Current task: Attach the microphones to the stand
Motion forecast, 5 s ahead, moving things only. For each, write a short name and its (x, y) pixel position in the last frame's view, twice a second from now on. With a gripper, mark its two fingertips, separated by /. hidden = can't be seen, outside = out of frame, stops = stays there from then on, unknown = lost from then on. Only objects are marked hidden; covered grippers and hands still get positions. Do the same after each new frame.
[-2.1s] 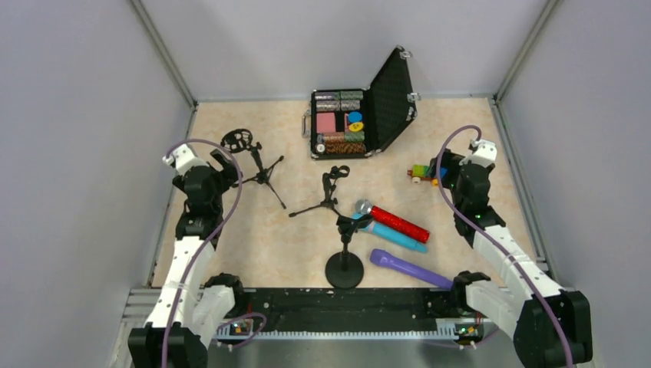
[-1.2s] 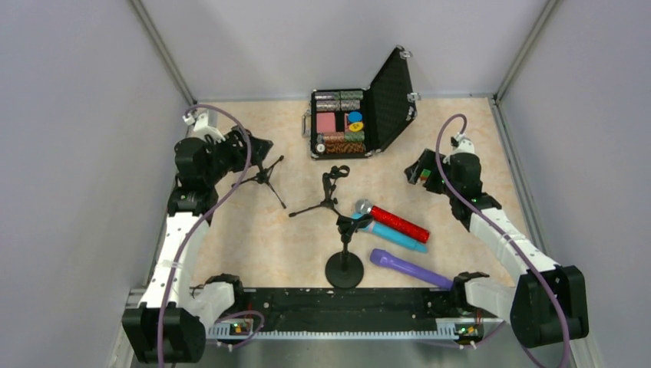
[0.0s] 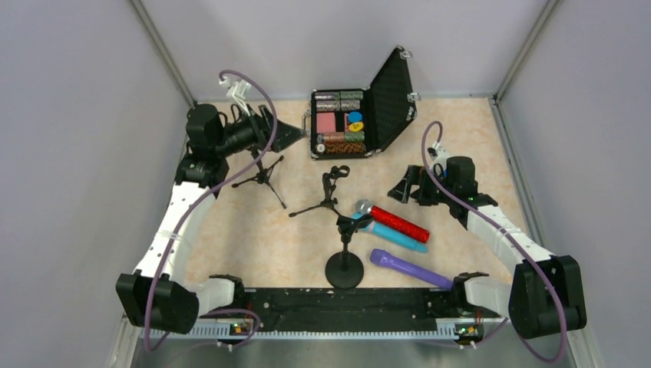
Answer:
light blue microphone: (389, 233) (389, 233) (389, 233) (389, 233) (389, 233) (389, 233) (389, 233) (389, 233) (394, 232) (397, 224) (400, 211)
red glitter microphone: (392, 221) (392, 221) (392, 221) (392, 221) (392, 221) (392, 221) (392, 220) (394, 218) hidden (415, 187) (415, 188)
robot's right gripper: (388, 193)/(409, 195) (387, 196)/(408, 196) (381, 204)/(404, 201) (373, 211)/(396, 203) (366, 218)/(385, 208) (363, 233)/(379, 223) (366, 233)/(381, 223) (371, 231)/(384, 223) (381, 221)/(390, 216) (381, 207)/(390, 202) (377, 200)/(398, 192)

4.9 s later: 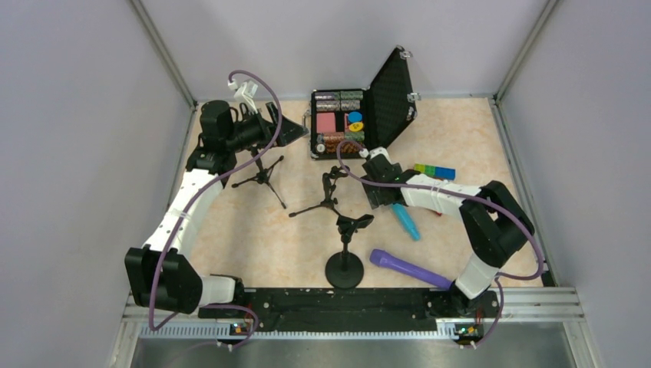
light blue microphone: (400, 211) (400, 211) (397, 212) (392, 203) (389, 191) (395, 172) (407, 161) (408, 160) (404, 162) (401, 163) (399, 164)
robot's left gripper: (290, 131)/(307, 129) (290, 131)/(307, 129) (290, 131)/(307, 129) (290, 130)/(306, 129) (290, 130)/(306, 129) (290, 131)/(306, 130) (297, 132)/(309, 135) (315, 138)/(325, 156) (324, 155)/(336, 174) (327, 168)/(339, 184) (328, 174)/(339, 187)
robot's right gripper: (377, 200)/(397, 192) (380, 202)/(396, 194) (384, 204)/(396, 200) (383, 200)/(392, 197) (380, 187)/(389, 184) (384, 165)/(394, 162) (401, 158)/(410, 154) (400, 157)/(410, 152) (396, 160)/(405, 155) (392, 162)/(402, 157) (391, 162)/(400, 157)

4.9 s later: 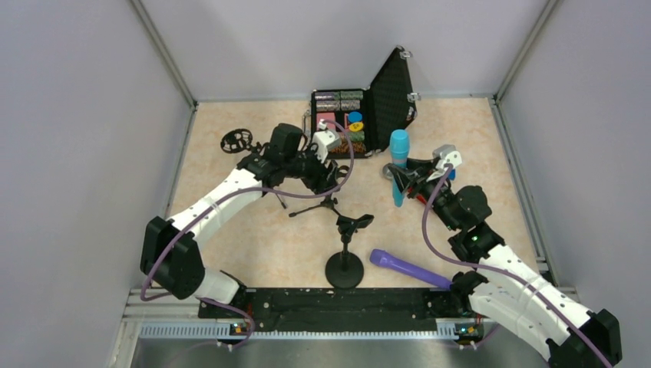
light blue microphone: (399, 164) (398, 164) (397, 165) (397, 165) (397, 165) (391, 166) (386, 158) (382, 147) (381, 142) (382, 144) (381, 150)
black tripod stand with ring clip: (329, 196) (330, 195) (335, 199) (341, 207) stops
robot's left gripper: (328, 174)/(340, 188) (331, 175)/(338, 184) (336, 180)/(343, 190) (345, 189)/(350, 199) (342, 181)/(350, 205) (341, 179)/(350, 203) (342, 183)/(350, 203) (343, 184)/(350, 202) (345, 188)/(351, 203) stops
robot's right gripper: (391, 162)/(400, 157) (390, 162)/(399, 157) (389, 163)/(398, 158) (389, 163)/(398, 158) (389, 163)/(399, 157) (383, 165)/(391, 159) (376, 158)/(383, 151) (373, 146)/(380, 139) (372, 140)/(379, 133) (373, 144)/(379, 137) (371, 148)/(378, 142)

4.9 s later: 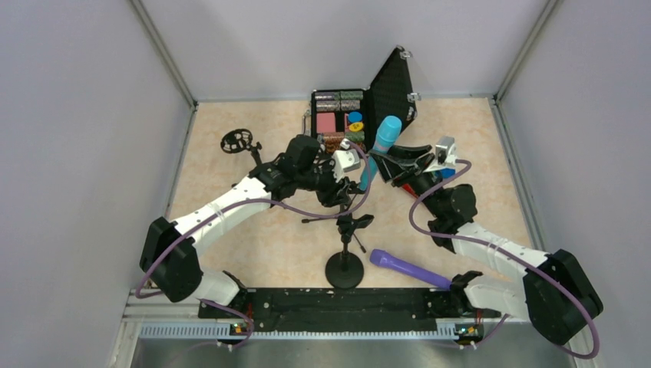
light blue microphone: (381, 149) (378, 151) (375, 152) (372, 153) (369, 155) (371, 156) (372, 157) stops
robot's right gripper: (372, 148)/(378, 142) (369, 151)/(376, 145) (366, 153)/(372, 147) (362, 156)/(369, 149) (360, 157)/(366, 150) (360, 159)/(366, 151) (361, 160)/(368, 153) (362, 161)/(369, 154) (360, 164)/(370, 153) (357, 179)/(378, 161) (361, 193)/(380, 176)

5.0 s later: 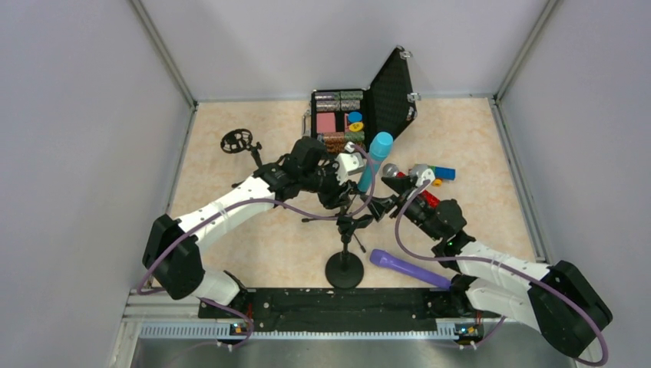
light blue microphone: (375, 160) (375, 158) (374, 154) (373, 149) (376, 148) (376, 143) (375, 137) (375, 133) (375, 122) (380, 98) (382, 94)
black tripod stand with ring clip: (344, 207) (345, 207) (346, 206) (348, 205) (351, 203) (354, 198) (355, 195) (354, 192) (353, 187) (355, 181) (355, 180)
robot's left gripper: (346, 191)/(351, 203) (347, 190)/(352, 201) (348, 189)/(353, 199) (348, 186)/(354, 197) (352, 184)/(357, 195) (354, 180)/(359, 191) (355, 175)/(361, 186) (354, 172)/(361, 183) (355, 164)/(362, 176) (356, 145)/(365, 156) (357, 143)/(366, 154)
robot's right gripper: (361, 194)/(380, 178) (360, 207)/(377, 190) (351, 209)/(365, 189) (350, 207)/(362, 189) (346, 206)/(358, 188) (343, 201)/(351, 188) (343, 199)/(351, 187) (345, 195)/(353, 184) stops

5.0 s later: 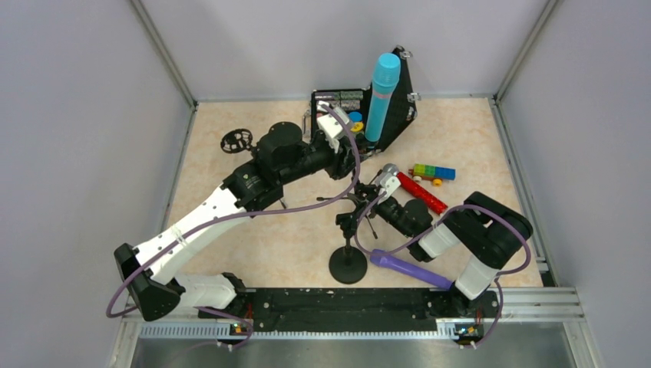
light blue microphone: (382, 94) (384, 96) (384, 89) (381, 92) (375, 90) (371, 85) (378, 88) (387, 83) (395, 76) (399, 71) (401, 81)
black tripod stand with ring clip: (355, 180) (355, 180) (352, 173) (345, 174) (342, 173) (343, 171) (348, 173) (354, 168) (361, 160) (364, 156) (365, 157)
robot's left gripper: (357, 143)/(366, 154) (358, 144)/(366, 156) (355, 135)/(364, 148) (350, 141)/(359, 153) (348, 136)/(358, 147) (342, 130)/(352, 139) (352, 134)/(360, 143) (360, 127)/(368, 136) (368, 119)/(376, 129) (371, 114)/(379, 123) (367, 104)/(383, 121)
robot's right gripper: (348, 192)/(355, 185) (348, 191)/(354, 184) (347, 186)/(359, 174) (351, 189)/(374, 167) (358, 189)/(383, 170) (365, 184)/(390, 169) stops

